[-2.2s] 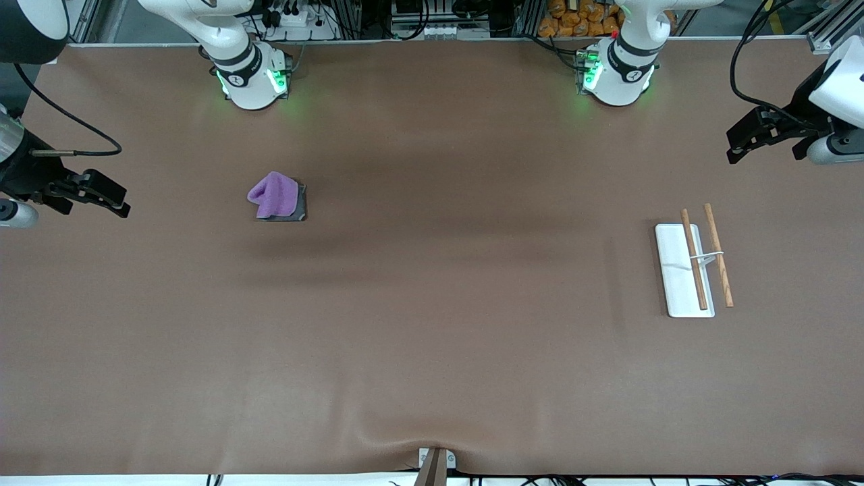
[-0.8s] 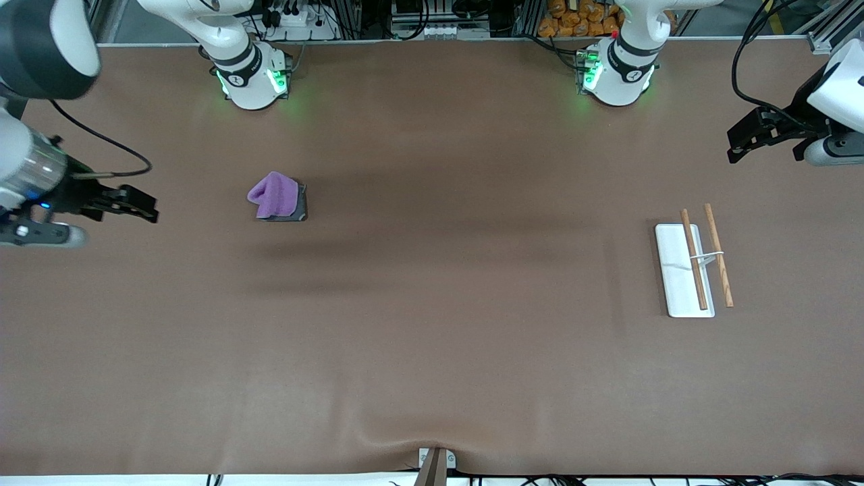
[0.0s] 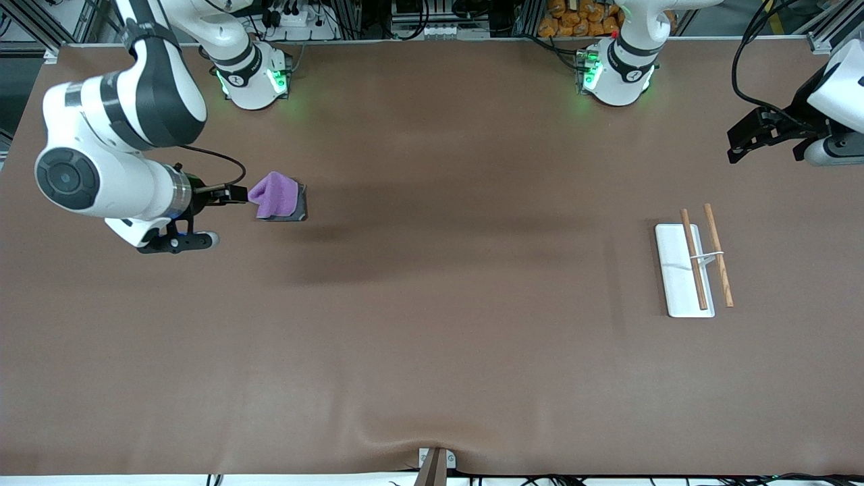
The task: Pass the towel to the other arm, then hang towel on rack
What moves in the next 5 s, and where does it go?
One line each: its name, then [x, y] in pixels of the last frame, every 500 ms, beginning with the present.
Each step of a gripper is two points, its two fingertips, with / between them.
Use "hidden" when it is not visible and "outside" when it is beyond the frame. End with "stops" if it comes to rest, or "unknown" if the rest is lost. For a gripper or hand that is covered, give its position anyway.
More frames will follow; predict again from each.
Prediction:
purple and grey towel: [278, 197] [278, 197] [278, 197] [278, 197] [278, 197] [278, 197] [278, 197] [279, 196] [271, 199] [266, 203] [298, 198]
robot's right gripper: [198, 202]/[241, 198] [201, 204]/[240, 204] [203, 213]/[236, 219] [224, 218]/[252, 227] [244, 216]/[267, 223] [262, 210]/[285, 214] [256, 209]/[277, 213] [269, 206]/[270, 206] [260, 196]/[261, 196] [239, 186]/[240, 187] [276, 180]/[276, 181]

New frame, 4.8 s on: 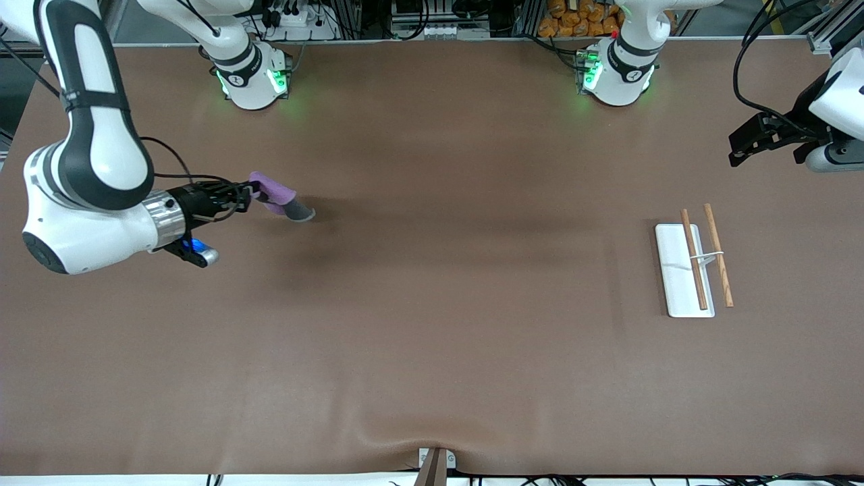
purple and grey towel: [281, 198] [336, 197] [384, 211] [431, 232] [460, 245] [472, 258] [482, 260] [492, 264] stops
robot's left gripper: [734, 162]/[793, 159] [729, 168]/[787, 165] [702, 198]/[755, 197] [640, 228]/[688, 220] [607, 244]/[650, 229] [568, 268]/[603, 246] [538, 287]/[564, 258] [518, 285]/[540, 252] [518, 299]/[535, 262] [510, 301]/[523, 271] [505, 296]/[516, 272]
robot's right gripper: [260, 183]/[260, 183] [311, 181]/[312, 181] [365, 191]/[366, 192] [418, 208]/[418, 209] [453, 222]/[453, 223] [469, 234]/[469, 235] [472, 236]/[472, 237] [486, 244]/[486, 245] stops

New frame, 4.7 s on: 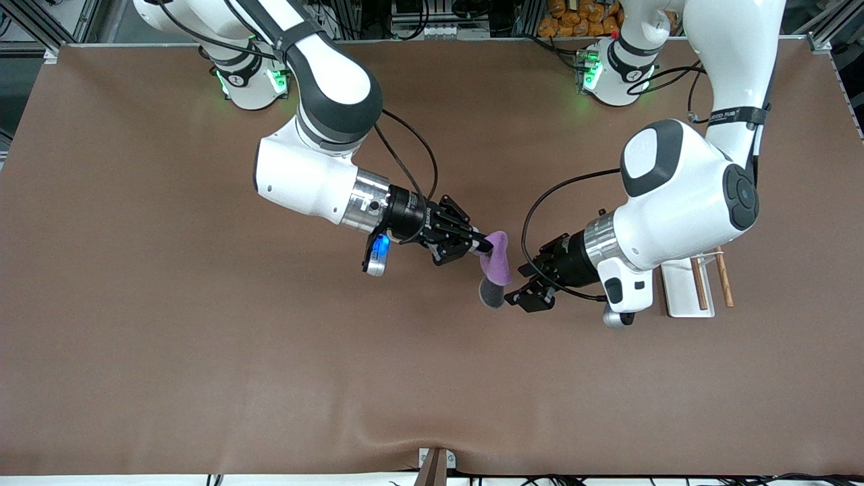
purple and grey towel: [494, 269] [496, 269] [498, 271] [501, 272] [504, 274] [537, 273] [570, 272] [605, 270] [645, 264] [668, 262] [687, 258]
robot's left gripper: [508, 299]/[520, 272] [502, 293]/[513, 272] [502, 287]/[507, 276] [504, 283]/[505, 281] [514, 284]/[515, 283] [526, 279]/[527, 278] [584, 269]/[585, 269] [616, 264]/[617, 264] [662, 255]/[663, 255] [692, 252]/[693, 252] [715, 242]/[716, 242]
robot's right gripper: [492, 245]/[492, 246] [492, 245]/[492, 246] [492, 245]/[492, 246] [492, 246]/[492, 247] [492, 242]/[493, 250] [485, 227]/[488, 263] [466, 210]/[476, 251] [393, 201]/[420, 231] [311, 199]/[342, 229] [258, 198]/[288, 230] [157, 198]/[207, 211]

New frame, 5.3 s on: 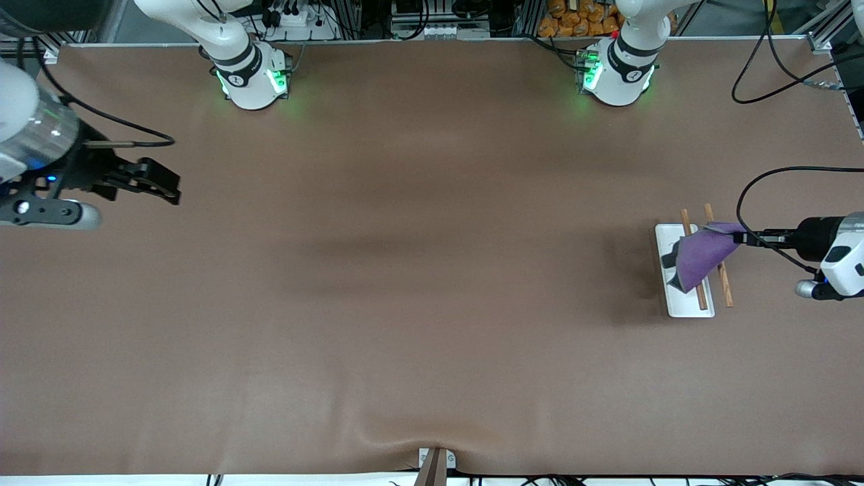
robot's left gripper: [735, 238]/[736, 238] [756, 239]/[757, 239] [755, 247]/[756, 247] [763, 248]/[764, 248] [764, 248]/[764, 249] [767, 249]/[768, 249] [764, 250]/[779, 254] [759, 255]/[793, 262] [750, 255]/[788, 258] [753, 250]/[800, 248] [737, 233]/[793, 230]
robot's right gripper: [118, 195]/[175, 198] [49, 205]/[108, 202] [52, 178]/[110, 176] [57, 173]/[114, 172] [44, 183]/[103, 182] [41, 186]/[100, 185] [37, 193]/[97, 193] stops

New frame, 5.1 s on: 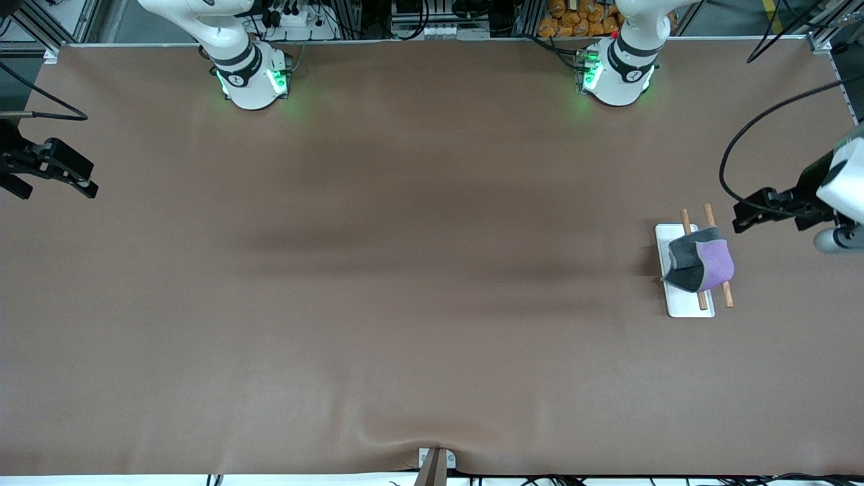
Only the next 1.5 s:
robot's left gripper: [738, 227]/[796, 224] [744, 205]/[806, 201] [743, 178]/[804, 174] [733, 152]/[792, 149]

